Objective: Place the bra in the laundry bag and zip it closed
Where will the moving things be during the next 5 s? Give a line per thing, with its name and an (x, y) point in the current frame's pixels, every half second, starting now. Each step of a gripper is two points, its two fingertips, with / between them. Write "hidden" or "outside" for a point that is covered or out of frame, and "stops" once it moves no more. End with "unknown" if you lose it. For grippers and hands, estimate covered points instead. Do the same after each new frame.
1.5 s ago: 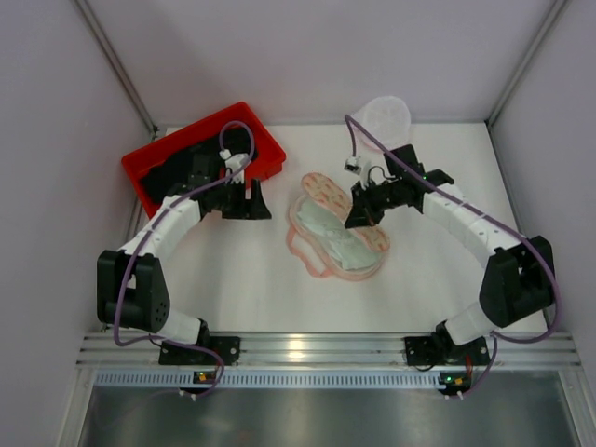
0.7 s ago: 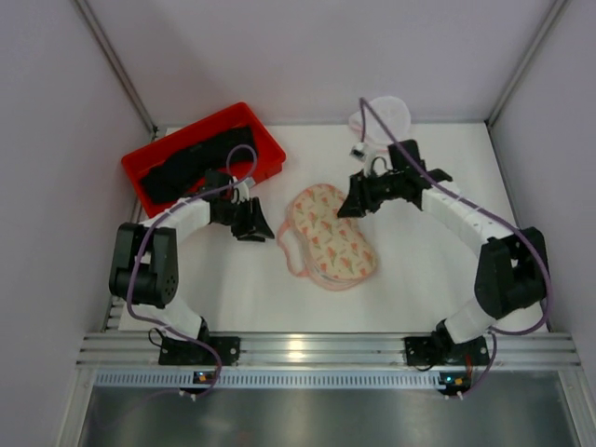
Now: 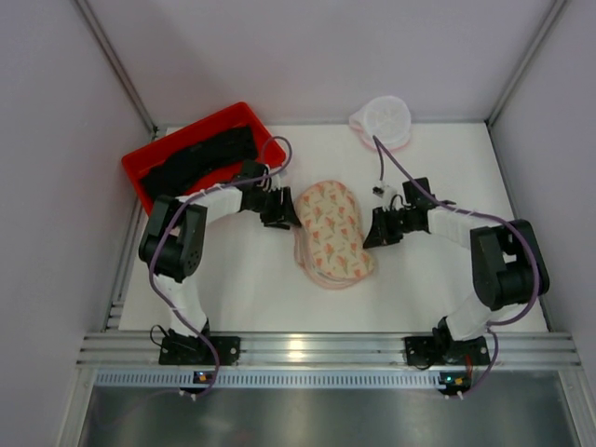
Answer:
floral mesh laundry bag: (332, 236) (325, 236) (319, 236) (316, 236) (312, 235) stops
robot's left gripper: (290, 227)/(300, 225) (282, 218)/(293, 217) (286, 231)/(294, 230) (291, 229)/(293, 229) (287, 231)/(287, 231) (287, 230)/(287, 230) (290, 229)/(290, 229) (284, 230)/(290, 229) (292, 212)/(301, 227) (340, 280)/(328, 295) (346, 279)/(333, 291)
robot's right gripper: (363, 247)/(365, 246) (337, 257)/(339, 255) (349, 233)/(367, 224) (365, 199)/(384, 196) (359, 232)/(373, 235) (340, 240)/(350, 244) (335, 244)/(339, 247) (337, 244)/(337, 244) (340, 240)/(340, 240) (338, 242)/(338, 243) (337, 244)/(337, 244)

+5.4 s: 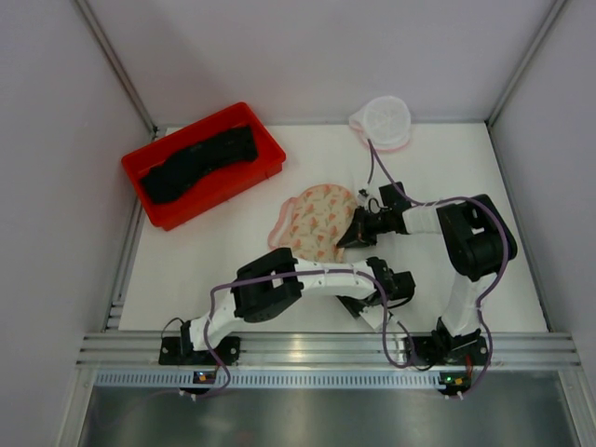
robot's left gripper: (345, 273)/(333, 285) (335, 279)/(335, 279) (337, 286)/(324, 294) (341, 285)/(328, 293) (338, 287)/(332, 290) (335, 289)/(335, 289) (332, 297)/(332, 297) (329, 304)/(329, 304) (347, 298)/(335, 308) (337, 282)/(323, 300) (353, 276)/(337, 289)
robot's right gripper: (337, 247)/(338, 247) (337, 246)/(338, 246) (336, 240)/(337, 241) (337, 248)/(338, 249) (338, 251)/(338, 251) (336, 251)/(336, 251) (334, 246)/(335, 246) (330, 232)/(337, 234) (339, 250)/(351, 254) (335, 249)/(340, 251) (338, 253)/(338, 253)

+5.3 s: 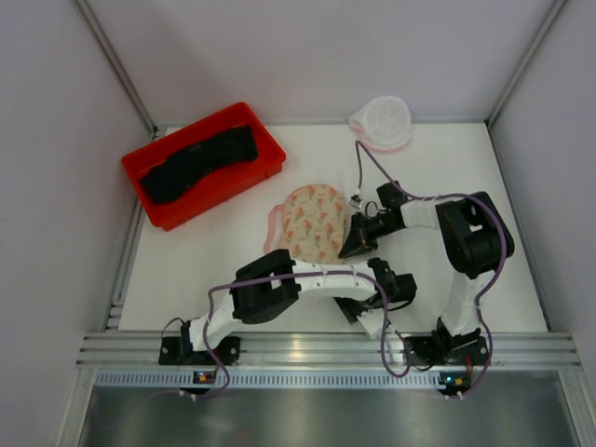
robot's left gripper: (348, 278)/(331, 289) (339, 282)/(335, 285) (333, 287)/(333, 287) (331, 295)/(331, 295) (336, 295)/(336, 295) (333, 293)/(333, 293) (337, 295)/(329, 301) (347, 297)/(336, 303) (347, 288)/(330, 298) (347, 287)/(333, 295) (340, 290)/(338, 292)
robot's right gripper: (339, 257)/(339, 257) (341, 261)/(341, 261) (341, 260)/(341, 260) (336, 253)/(346, 259) (337, 267)/(344, 271) (335, 267)/(335, 267) (337, 258)/(337, 258) (337, 258)/(337, 258) (339, 260)/(339, 260) (338, 267)/(338, 267) (338, 266)/(338, 267)

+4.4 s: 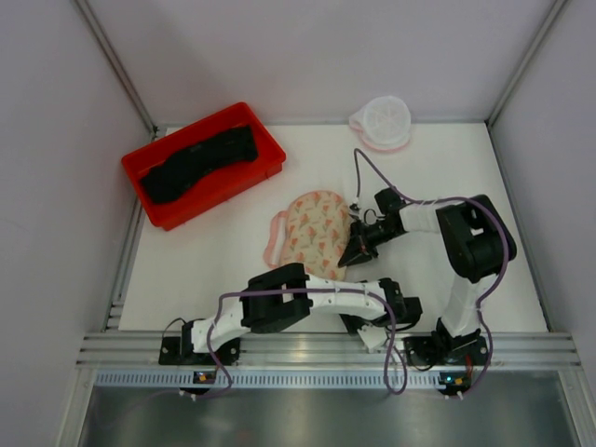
robot's left gripper: (348, 287)/(332, 296) (339, 291)/(339, 291) (345, 293)/(335, 299) (342, 296)/(332, 302) (338, 296)/(334, 298) (335, 297)/(335, 297) (330, 301)/(330, 301) (333, 311)/(333, 311) (351, 296)/(336, 306) (357, 276)/(339, 288) (358, 279)/(340, 289)
robot's right gripper: (339, 266)/(339, 266) (338, 266)/(338, 266) (338, 265)/(338, 265) (338, 266)/(338, 266) (339, 268)/(340, 269) (340, 268)/(340, 269) (339, 264)/(340, 264) (333, 244)/(343, 248) (340, 259)/(351, 265) (336, 260)/(337, 260) (340, 265)/(340, 266)

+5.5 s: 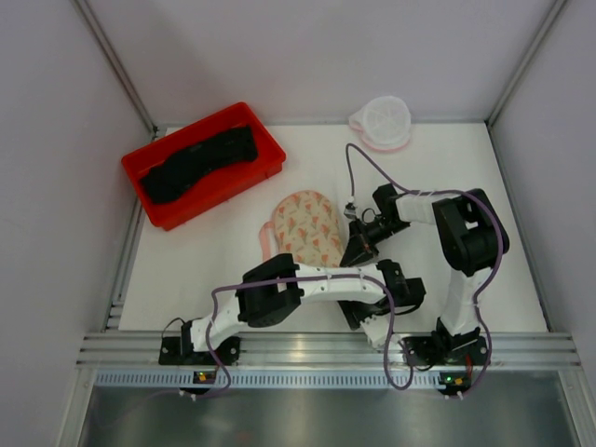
floral mesh laundry bag: (305, 242) (306, 243) (306, 244) (310, 234) (339, 215) (344, 201) (338, 198) stops
robot's left gripper: (352, 286)/(334, 296) (346, 288)/(338, 292) (338, 292)/(334, 294) (353, 292)/(345, 303) (313, 247)/(323, 267) (314, 253)/(329, 261) (307, 240)/(316, 242) (312, 247)/(321, 250) (308, 247)/(317, 249) (308, 244)/(312, 245) (307, 245)/(307, 245)
robot's right gripper: (341, 267)/(341, 267) (341, 268)/(342, 268) (342, 269)/(342, 269) (343, 260)/(343, 261) (361, 243)/(361, 244) (346, 237)/(346, 238) (338, 239)/(338, 239) (332, 236)/(332, 237) stops

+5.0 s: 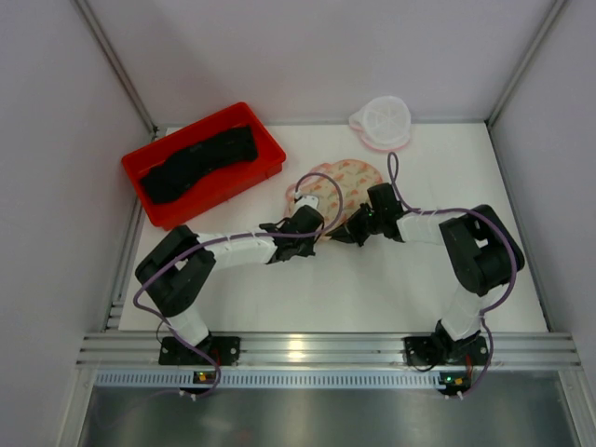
robot's left gripper: (307, 246)/(307, 246) (299, 244)/(299, 244) (309, 248)/(309, 248) (321, 245)/(321, 245) (314, 243)/(314, 243) (305, 241)/(305, 241) (310, 250)/(310, 250) (318, 250)/(318, 250) stops
robot's right gripper: (328, 236)/(328, 237) (332, 241)/(333, 242) (333, 224)/(349, 238) (336, 242)/(342, 249) (338, 238)/(338, 238) (345, 238)/(348, 239) (357, 220)/(374, 217) (341, 246)/(346, 221) (327, 253)/(329, 231) (325, 255)/(325, 238) (329, 245)/(329, 244)

